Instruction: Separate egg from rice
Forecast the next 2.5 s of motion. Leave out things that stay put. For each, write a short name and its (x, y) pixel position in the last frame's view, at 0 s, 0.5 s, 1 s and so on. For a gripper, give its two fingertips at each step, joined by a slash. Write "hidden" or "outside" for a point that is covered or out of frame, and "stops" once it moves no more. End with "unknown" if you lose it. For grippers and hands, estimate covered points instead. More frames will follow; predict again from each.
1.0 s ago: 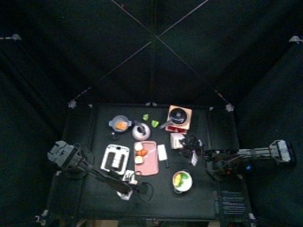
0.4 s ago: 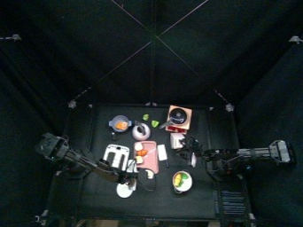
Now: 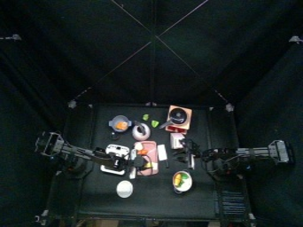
toy fried egg: (152, 166) (157, 165) (160, 158) (161, 157) stops
left gripper: (151, 167)/(150, 164) (155, 167)/(154, 163) (157, 161)/(156, 157) (157, 160)/(157, 156) stops
right gripper: (176, 160)/(172, 154) (166, 162)/(167, 154) (165, 164)/(164, 153) (163, 163)/(163, 152) (162, 162)/(162, 152) (161, 161)/(162, 151)

